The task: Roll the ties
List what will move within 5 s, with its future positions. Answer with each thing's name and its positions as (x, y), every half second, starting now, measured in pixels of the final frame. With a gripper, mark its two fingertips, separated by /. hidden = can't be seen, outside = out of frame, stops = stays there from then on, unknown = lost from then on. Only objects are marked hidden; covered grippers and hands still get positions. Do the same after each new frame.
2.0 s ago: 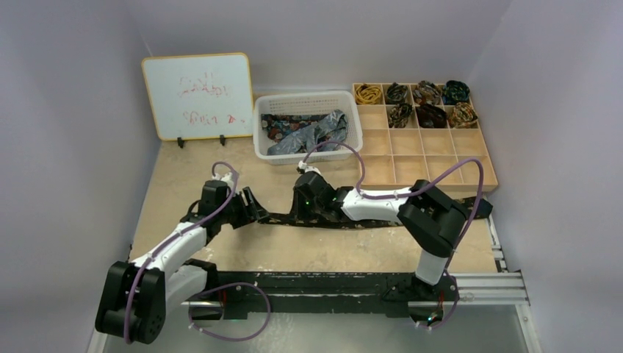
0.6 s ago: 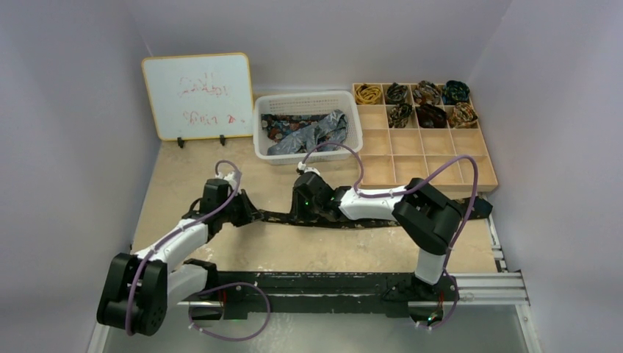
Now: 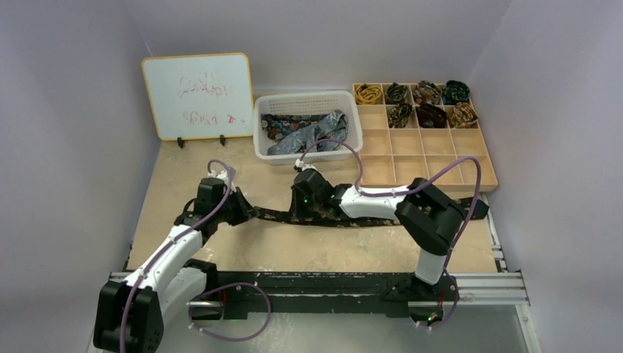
robot's left gripper: (257, 213)/(258, 213) (258, 211)/(259, 211) (257, 210)/(259, 210) (264, 206)/(265, 206) (276, 204)/(277, 204) (283, 207)/(284, 207) (298, 211)/(299, 211) (298, 206)/(307, 206) (271, 198)/(287, 195) (267, 210)/(282, 205) (271, 214)/(285, 209)
robot's right gripper: (290, 214)/(290, 214) (290, 216)/(290, 216) (287, 215)/(287, 215) (285, 215)/(285, 215) (283, 215)/(283, 215) (299, 207)/(300, 207) (314, 202)/(316, 202) (313, 205)/(319, 206) (300, 206)/(312, 210) (303, 208)/(306, 209) (309, 215)/(309, 215)

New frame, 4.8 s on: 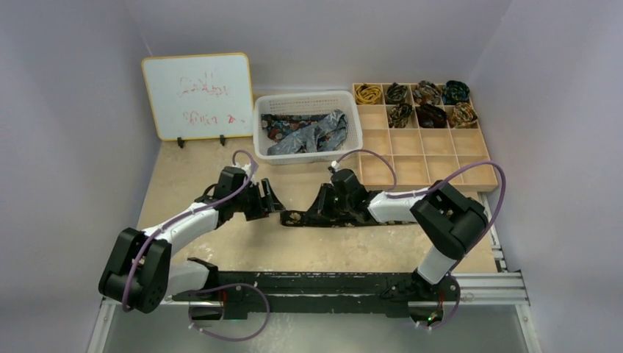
robot's left gripper: (269, 213)/(284, 208) (275, 216)/(286, 211) (281, 218)/(287, 215) (280, 218)/(288, 215) (267, 210)/(279, 205) (248, 219)/(265, 209) (245, 222)/(263, 212) (247, 222)/(264, 212) (247, 221)/(264, 212) (243, 223)/(260, 212) (241, 223)/(258, 212)
robot's right gripper: (306, 214)/(308, 214) (309, 214)/(310, 214) (311, 217)/(312, 217) (311, 216)/(313, 217) (304, 198)/(321, 197) (296, 219)/(306, 196) (290, 225)/(294, 200) (292, 225)/(293, 204) (289, 222)/(289, 211) (274, 226)/(274, 217) (276, 230)/(278, 208)

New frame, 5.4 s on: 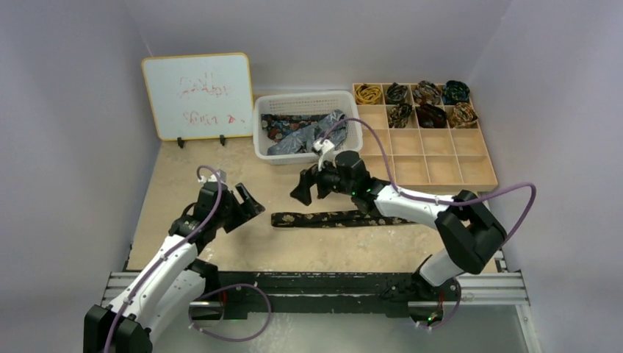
black floral tie: (373, 218) (373, 218) (373, 218) (373, 218) (373, 218) (373, 218) (373, 218) (372, 219) (369, 219) (365, 219) (359, 218)
robot's left gripper: (245, 219)/(263, 208) (252, 220)/(271, 210) (258, 223)/(277, 213) (260, 220)/(275, 211) (262, 221)/(276, 212) (264, 220)/(276, 212) (269, 220)/(278, 215) (274, 221)/(279, 217) (272, 220)/(274, 219) (269, 217)/(271, 216) (264, 212)/(267, 211)
robot's right gripper: (291, 194)/(308, 180) (306, 185)/(322, 186) (296, 209)/(305, 211) (300, 212)/(305, 213) (299, 213)/(304, 214) (300, 215)/(303, 215) (300, 215)/(302, 216) (301, 215)/(302, 216) (301, 215)/(304, 216) (298, 217)/(301, 218) (300, 213)/(303, 213)

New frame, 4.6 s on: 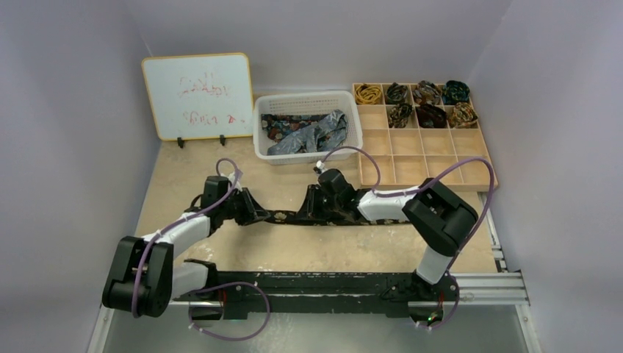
robot's left gripper: (267, 216)/(269, 215) (263, 211)/(265, 210) (265, 210)/(268, 210) (260, 212)/(263, 211) (259, 211)/(262, 210) (258, 211)/(261, 210) (258, 209)/(261, 208) (263, 206)/(266, 205) (273, 206)/(276, 205) stops
robot's right gripper: (297, 216)/(300, 216) (301, 215)/(304, 215) (302, 220)/(304, 220) (294, 210)/(299, 210) (287, 211)/(292, 212) (284, 212)/(287, 212) (281, 213)/(283, 213) (279, 214)/(281, 214) (276, 215)/(278, 215) (285, 212)/(288, 212) (288, 213)/(289, 213)

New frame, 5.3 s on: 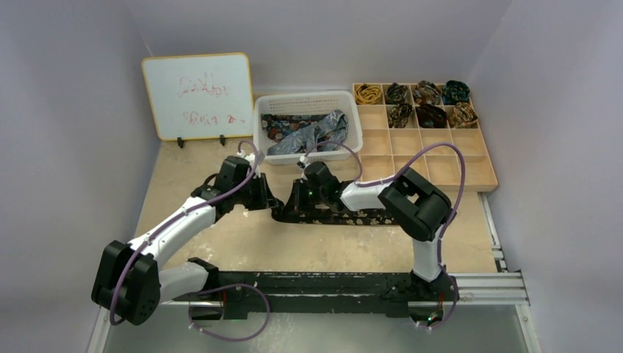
robot's left gripper: (275, 204)/(278, 204) (276, 205)/(279, 205) (278, 206)/(281, 206) (286, 209)/(294, 210) (295, 208)/(305, 208) (297, 202)/(309, 202) (256, 196)/(272, 190) (261, 209)/(276, 203) (265, 209)/(279, 203) (253, 210)/(268, 203) (240, 209)/(257, 199)
robot's right gripper: (283, 212)/(284, 212) (280, 213)/(281, 213) (293, 211)/(295, 211) (313, 204)/(318, 205) (315, 202)/(322, 203) (316, 198)/(325, 199) (298, 198)/(311, 199) (301, 206)/(306, 207) (304, 213)/(310, 213) (292, 198)/(307, 189) (285, 222)/(292, 198)

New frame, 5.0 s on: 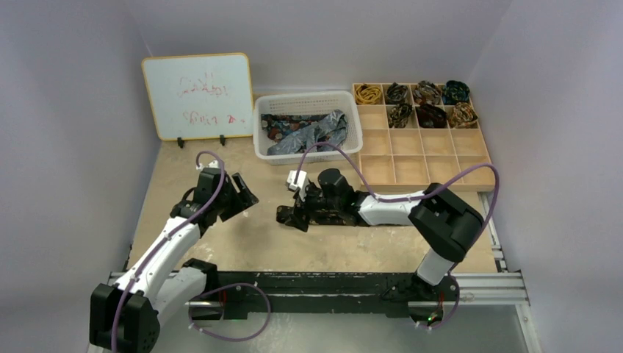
black floral tie: (364, 217) (364, 217) (355, 221) (347, 223) stops
robot's left gripper: (240, 209)/(257, 200) (240, 210)/(257, 201) (240, 212)/(257, 203) (235, 217)/(252, 206) (233, 217)/(252, 206) (240, 220)/(257, 209) (243, 222)/(259, 211) (243, 224)/(263, 211) (244, 228)/(265, 214) stops
robot's right gripper: (285, 222)/(293, 198) (282, 224)/(284, 207) (279, 226)/(279, 219) (266, 234)/(266, 224) (273, 224)/(282, 199) (289, 219)/(303, 216) (288, 219)/(297, 220) (285, 222)/(294, 222) stops

